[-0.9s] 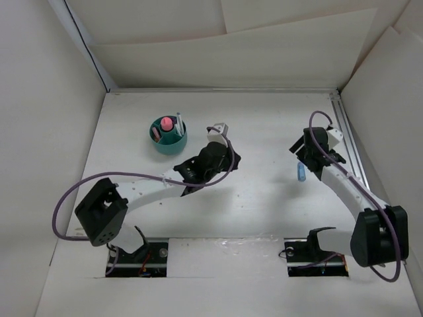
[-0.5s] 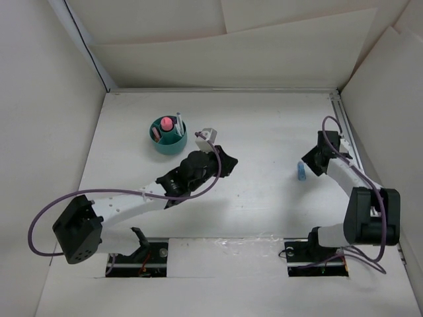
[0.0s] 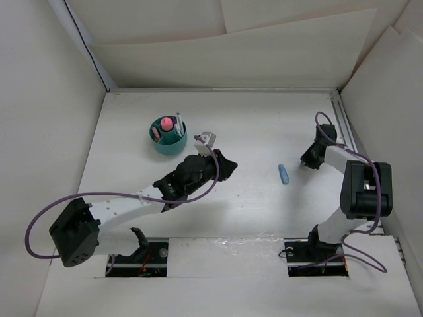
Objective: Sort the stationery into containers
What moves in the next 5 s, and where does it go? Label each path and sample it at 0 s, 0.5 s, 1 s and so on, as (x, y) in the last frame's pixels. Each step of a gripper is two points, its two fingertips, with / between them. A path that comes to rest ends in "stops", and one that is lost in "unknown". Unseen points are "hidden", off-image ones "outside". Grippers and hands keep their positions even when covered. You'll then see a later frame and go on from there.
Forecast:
small blue stationery piece: (284, 174) (280, 175) (256, 186) (254, 188) (255, 187) (258, 186) (260, 184) (260, 184) (261, 186) (261, 186) (258, 181)
robot's left gripper: (234, 163)/(237, 164) (236, 166)/(240, 167) (231, 164)/(235, 165) (236, 188)/(244, 189) (243, 188)/(255, 188) (251, 181)/(264, 180) (255, 172)/(264, 172) (250, 171)/(260, 171) (253, 176)/(263, 177) (256, 178)/(263, 179) (258, 177)/(263, 177)
robot's right gripper: (302, 162)/(304, 164) (285, 172)/(285, 172) (250, 180)/(250, 180) (263, 154)/(267, 156) (273, 154)/(279, 157) (277, 159)/(284, 162) (292, 148)/(302, 155) stops

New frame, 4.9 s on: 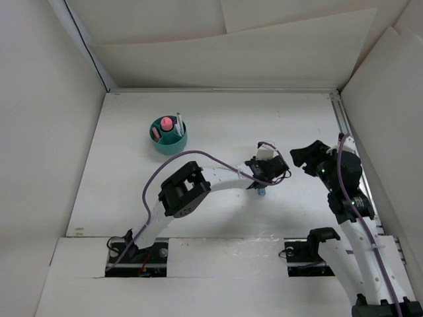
small blue stationery piece: (261, 186) (245, 157) (219, 124) hidden hidden hidden hidden hidden hidden hidden (157, 136)
robot's left gripper: (258, 177)/(263, 177) (253, 171)/(258, 172) (210, 112)/(215, 110) (151, 101)/(155, 97) (134, 112)/(138, 108) (137, 116)/(141, 114) (140, 120)/(144, 117) (140, 122)/(144, 119) (140, 122)/(145, 118) (139, 113)/(147, 107) (130, 124)/(151, 107)
robot's right gripper: (291, 150)/(302, 155) (292, 150)/(303, 155) (280, 143)/(290, 148) (269, 142)/(280, 146) (269, 141)/(280, 146) (269, 141)/(280, 146) (269, 141)/(280, 145) (269, 141)/(280, 145) (269, 141)/(280, 145) (270, 141)/(280, 145) (271, 137)/(287, 144)

